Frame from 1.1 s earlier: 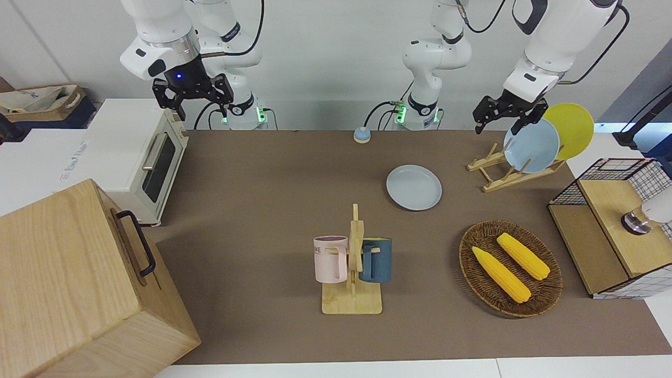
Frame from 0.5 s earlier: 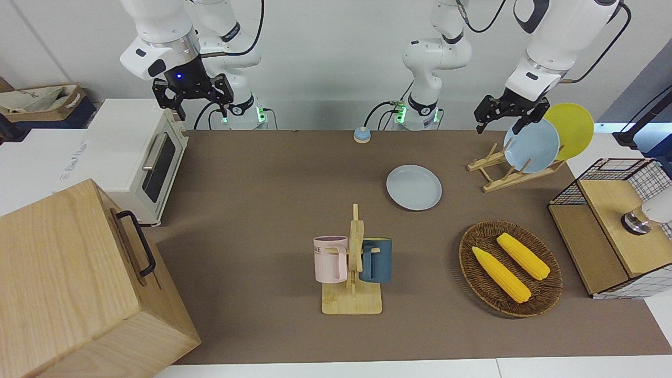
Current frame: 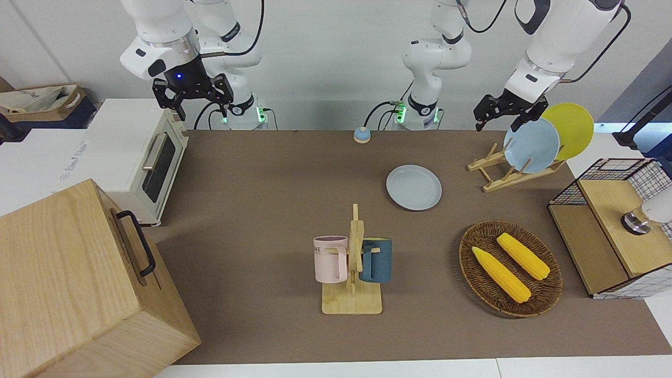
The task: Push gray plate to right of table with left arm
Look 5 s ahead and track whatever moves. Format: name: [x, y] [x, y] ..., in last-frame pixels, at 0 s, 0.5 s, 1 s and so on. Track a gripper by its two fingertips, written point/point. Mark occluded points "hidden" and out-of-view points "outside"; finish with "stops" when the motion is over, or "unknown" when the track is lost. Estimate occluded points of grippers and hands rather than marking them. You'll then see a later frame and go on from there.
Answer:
gray plate: [414, 187] [414, 187] [414, 187] [414, 187] [414, 187] [411, 187] [408, 187] [391, 187] [346, 189] [315, 190] [301, 191]
right gripper: [478, 131]/[513, 131] [468, 151]/[501, 150] [450, 169]/[479, 168] [436, 178]/[463, 177] [430, 182]/[454, 183] [428, 185]/[446, 185] [428, 186]/[437, 186] [413, 187]/[417, 186] [368, 188]/[372, 187] [337, 188]/[342, 187] [322, 188]/[329, 187]

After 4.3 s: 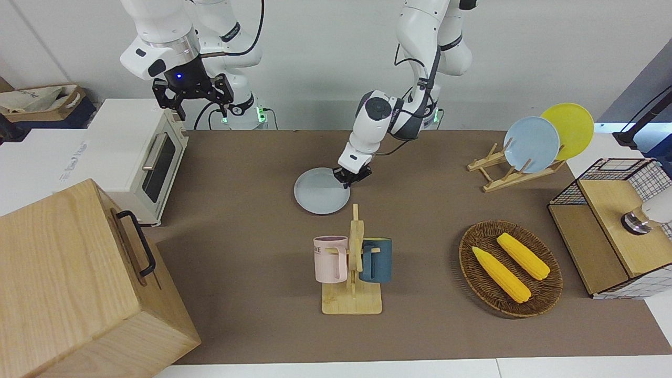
gray plate: [322, 190] [308, 190] [293, 191] [279, 191] stops
right gripper: [344, 188]/[348, 187] [329, 188]/[335, 187] [314, 189]/[322, 188] [302, 189]/[312, 188] [330, 185]/[347, 184] [357, 182]/[381, 180] [386, 178]/[416, 176] [422, 173]/[453, 172] [444, 169]/[477, 168] [456, 164]/[490, 163] [471, 159]/[506, 159]

